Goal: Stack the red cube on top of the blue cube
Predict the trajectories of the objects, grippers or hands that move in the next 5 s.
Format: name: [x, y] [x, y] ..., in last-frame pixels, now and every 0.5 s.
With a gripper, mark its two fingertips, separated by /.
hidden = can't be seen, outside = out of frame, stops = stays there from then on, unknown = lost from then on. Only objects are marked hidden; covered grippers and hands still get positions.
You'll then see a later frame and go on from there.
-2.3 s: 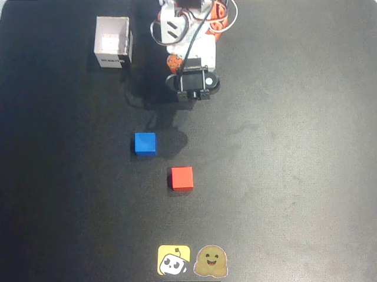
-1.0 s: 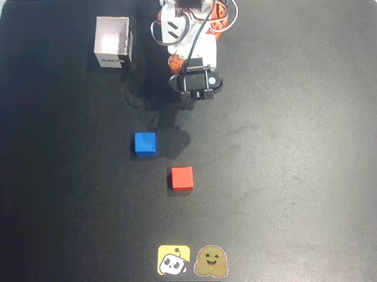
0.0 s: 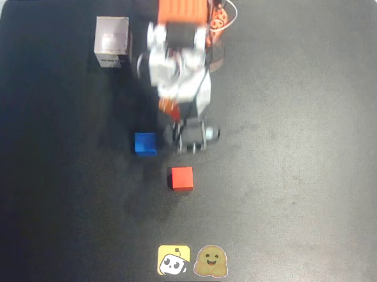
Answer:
red cube: [182, 179] hidden [182, 179] [182, 178] [183, 177] [182, 177] [180, 175] [178, 163] [161, 143] [145, 131] [144, 131]
gripper: [185, 127]/[185, 127] [180, 156]/[180, 156] [181, 171]/[181, 171] [184, 182]/[184, 176] [195, 186]/[195, 168] [196, 189]/[196, 171] [191, 186]/[192, 175] [188, 172]/[188, 160] [170, 152]/[171, 140] [153, 140]/[154, 127] [151, 137]/[153, 124]

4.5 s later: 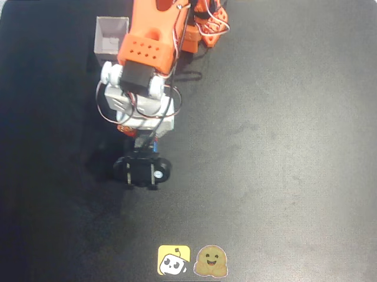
gripper: [153, 140]/[154, 127] [151, 137]/[153, 124] [148, 140]/[150, 127] [148, 143]/[150, 130] [148, 144]/[150, 132] [149, 144]/[150, 132] [151, 145]/[153, 124] [144, 154]/[146, 132] [167, 141]/[167, 141] [181, 107]/[181, 107] [184, 98]/[184, 97]

